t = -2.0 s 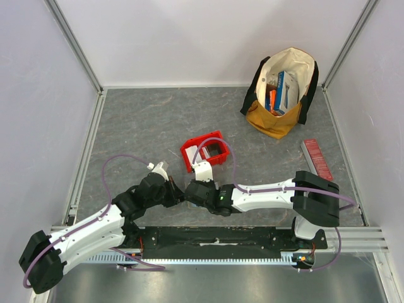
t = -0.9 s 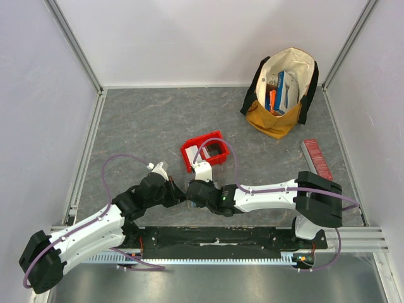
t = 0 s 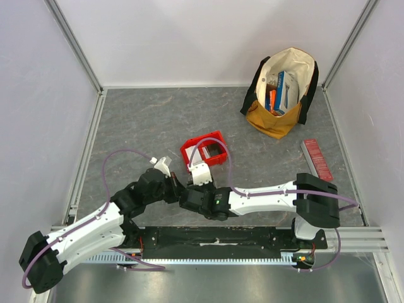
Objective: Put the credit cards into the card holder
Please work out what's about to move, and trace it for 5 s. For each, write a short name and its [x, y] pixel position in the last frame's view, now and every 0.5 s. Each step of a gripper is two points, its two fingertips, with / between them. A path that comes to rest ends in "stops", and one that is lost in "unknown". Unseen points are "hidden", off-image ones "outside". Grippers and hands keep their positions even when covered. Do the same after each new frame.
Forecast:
robot's left gripper: [192, 193]/[192, 193] [195, 193]/[195, 193] [195, 193]/[195, 193] [194, 193]/[194, 193] [194, 194]/[194, 194] [193, 195]/[193, 195] [193, 194]/[193, 194] [192, 194]/[192, 194] [182, 205]/[182, 205] stops
robot's right gripper: [198, 192]/[207, 188] [206, 188]/[215, 186] [213, 189]/[222, 188] [201, 191]/[210, 189] [198, 192]/[208, 190] [197, 195]/[207, 192] [202, 192]/[212, 189] [210, 189]/[220, 187] [216, 185]/[225, 184] [209, 163]/[218, 162] [194, 147]/[202, 145]

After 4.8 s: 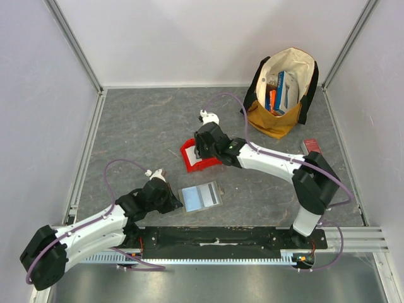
robot's right gripper: [196, 151]/[205, 149] [197, 146]/[206, 145] [195, 150]/[205, 148] [191, 152]/[201, 151] [193, 152]/[199, 152] [197, 149]/[199, 149] [197, 149]/[200, 149] [199, 146]/[208, 145] [205, 142]/[216, 140] [205, 147]/[217, 145] [207, 150]/[220, 147]

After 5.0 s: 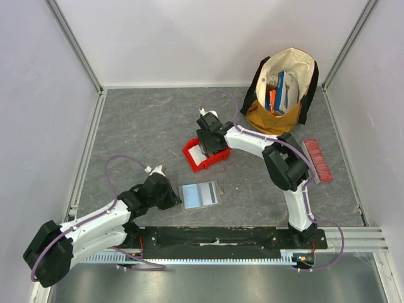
robot's right gripper: [207, 150]/[220, 147] [211, 149]/[216, 147] [212, 144]/[212, 144] [206, 138]/[213, 136] [191, 153]/[200, 150] [191, 157]/[203, 150] [192, 156]/[204, 149] [193, 157]/[206, 149] [197, 154]/[205, 149] [197, 154]/[205, 148] [200, 147]/[208, 144]

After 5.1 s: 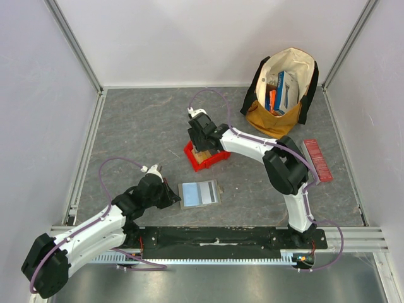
robot's right gripper: [197, 148]/[206, 145] [199, 149]/[200, 148] [200, 144]/[200, 144] [199, 146]/[199, 146] [200, 146]/[200, 146] [198, 148]/[200, 148] [197, 150]/[203, 147] [199, 153]/[207, 148] [201, 156]/[208, 151] [204, 152]/[206, 151] [204, 149]/[204, 149]

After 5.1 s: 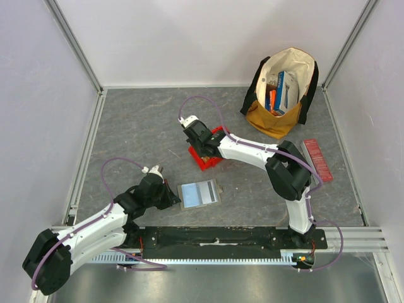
red plastic bin: [210, 148] [210, 148] [207, 150] [202, 154] [199, 159] [196, 163] stops
gold credit card: [205, 153] [205, 153] [202, 155] [198, 160] [195, 164] [193, 167] [193, 163] [197, 155] [200, 157] hidden hidden
robot's right gripper: [204, 149]/[204, 149] [202, 151]/[202, 150] [200, 153]/[200, 153] [194, 159]/[196, 157] [190, 163]/[191, 163] [190, 167]/[190, 167] [193, 164]/[193, 164] [200, 147]/[200, 147] [201, 149]/[201, 149] stops

